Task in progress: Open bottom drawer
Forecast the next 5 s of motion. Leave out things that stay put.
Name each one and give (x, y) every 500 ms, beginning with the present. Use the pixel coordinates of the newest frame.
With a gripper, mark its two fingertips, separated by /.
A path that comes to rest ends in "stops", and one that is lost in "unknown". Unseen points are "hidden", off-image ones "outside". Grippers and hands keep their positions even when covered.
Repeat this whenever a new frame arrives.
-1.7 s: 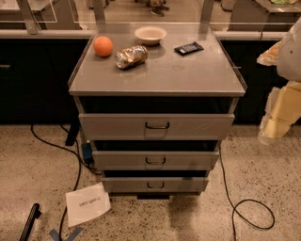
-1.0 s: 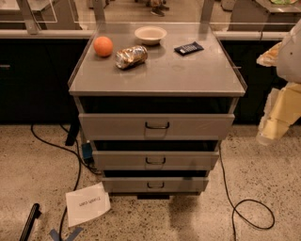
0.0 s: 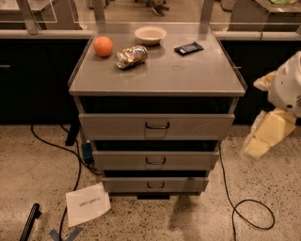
robot gripper with yellow fingers: (245, 154)/(255, 84) (205, 176)/(228, 127) (187, 183)/(218, 142) (180, 184)/(215, 144) (175, 193)/(217, 157) (174, 198)/(220, 165) (176, 192)/(218, 164) (181, 187)/(211, 167) (189, 180)/(201, 171) (192, 178)/(195, 175) (189, 182)/(191, 179)

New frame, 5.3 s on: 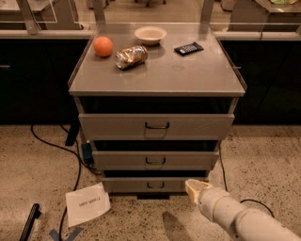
robot gripper with yellow fingers: (186, 183)/(189, 180) (177, 187)/(180, 185) (173, 189)/(175, 187) (170, 191)/(173, 189) (167, 194)/(170, 192) (169, 195)/(172, 193) (169, 195)/(172, 193) (170, 196)/(173, 194) (171, 190)/(174, 188) (172, 184)/(175, 182) (175, 179)/(178, 178)

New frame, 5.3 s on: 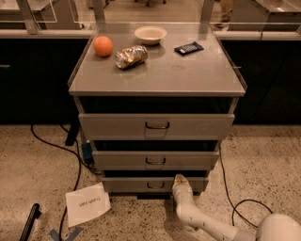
gray drawer with black handle: (155, 183) (155, 183) (155, 183) (155, 183) (155, 183) (155, 184) (155, 189) (155, 193) (155, 194) (154, 198) (154, 200)
robot gripper with yellow fingers: (177, 176)/(180, 175) (178, 173)/(182, 172) (178, 172)/(182, 172) (177, 174)/(181, 173) (176, 175)/(180, 174) (177, 176)/(180, 175) (181, 183)/(183, 181) (182, 188)/(185, 186) (181, 192)/(183, 189) (183, 198)/(185, 195) (184, 202)/(187, 199)

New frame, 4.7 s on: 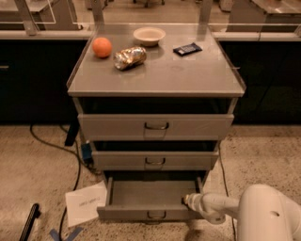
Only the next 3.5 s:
gray drawer with black handle: (154, 199) (155, 201) (156, 202) (156, 205) (155, 208) stops
robot gripper with yellow fingers: (183, 200)/(186, 197) (185, 202)/(187, 200) (186, 205)/(188, 202) (185, 206)/(188, 203) (185, 207)/(188, 204) (187, 205)/(190, 203) (186, 206)/(189, 204) (182, 205)/(194, 205)

